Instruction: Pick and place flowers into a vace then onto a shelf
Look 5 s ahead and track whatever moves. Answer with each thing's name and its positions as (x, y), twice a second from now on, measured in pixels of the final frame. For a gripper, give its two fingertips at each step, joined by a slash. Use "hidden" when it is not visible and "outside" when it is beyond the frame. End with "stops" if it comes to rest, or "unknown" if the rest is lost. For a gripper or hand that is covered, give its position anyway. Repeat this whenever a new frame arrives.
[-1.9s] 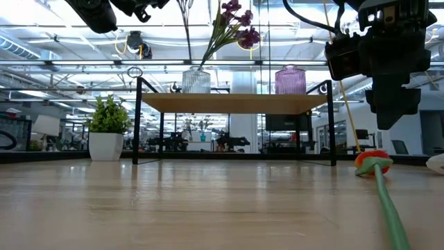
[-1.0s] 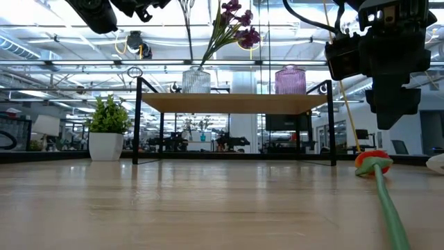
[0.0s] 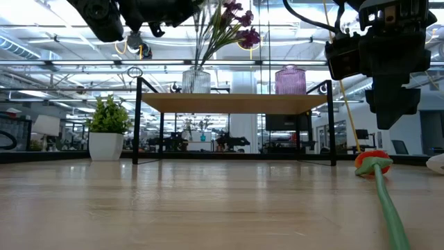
white tulip: (437, 164) (437, 164) (437, 164) (437, 164) (437, 164) (438, 163) (433, 157) (408, 123) (356, 50) (317, 8) (299, 15)
robot's left gripper: (196, 7)/(198, 5) (192, 12)/(195, 9) outside outside outside outside outside outside outside outside outside
robot's right gripper: (382, 109)/(384, 128) (382, 109)/(384, 128) (382, 109)/(384, 128) (398, 106)/(398, 127) outside outside outside (429, 99)/(429, 100) outside outside outside

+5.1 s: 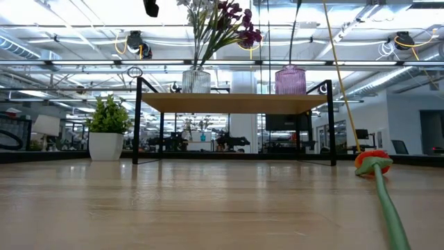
white tulip: (296, 17) (291, 18) (291, 15) (298, 15) (302, 15) (303, 15) (305, 17) (296, 20) (295, 22) (303, 22) (311, 24)

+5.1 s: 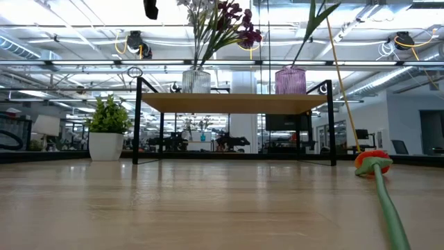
red-orange tulip: (383, 192) (383, 192) (379, 193) (388, 193) (383, 192) (368, 187) (365, 176) (366, 170) (362, 167) (365, 162) (371, 155)
robot's left gripper: outside outside outside outside outside outside (225, 4)/outside (262, 89)/(268, 50) (342, 91)/(356, 52) (294, 103)/(309, 73) (309, 111)/(325, 82)
robot's right gripper: outside outside (373, 137)/(387, 154) (366, 145)/(381, 161) (373, 158)/(382, 167) (353, 130)/(353, 130) (342, 112)/(342, 112) (342, 112)/(342, 112) (328, 94)/(328, 94) (329, 96)/(329, 96) (324, 82)/(324, 82)

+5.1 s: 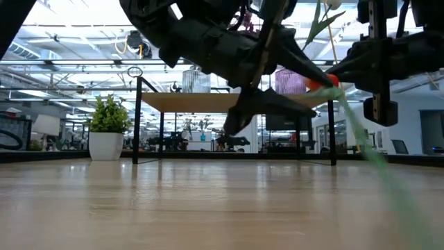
red-orange tulip: (372, 154) (355, 77) (359, 80) (371, 49) hidden (268, 19) (274, 19) stops
robot's left gripper: (313, 111)/(329, 82) (331, 71)/(337, 56) (328, 65)/(328, 64) (339, 23)/(339, 22) outside outside outside outside outside outside outside
robot's right gripper: (323, 78)/(323, 78) (316, 68)/(316, 68) (315, 59)/(315, 59) (314, 43)/(313, 59) (316, 58)/(316, 75) (316, 60)/(317, 78) (317, 61)/(317, 79) (318, 67)/(318, 84) stops

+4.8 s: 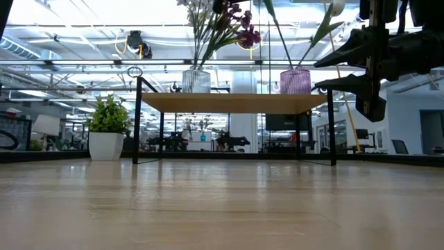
red-orange tulip: (275, 21) (270, 22) (265, 24) (261, 25) stops
robot's left gripper: outside outside outside outside outside outside outside outside (96, 13)/outside stops
robot's right gripper: (317, 67)/(318, 84) (314, 37)/(313, 55) outside outside outside outside outside/(363, 1) (372, 2)/(362, 15) (372, 2)/(362, 15) (372, 2)/(362, 15) (371, 9)/(361, 19)

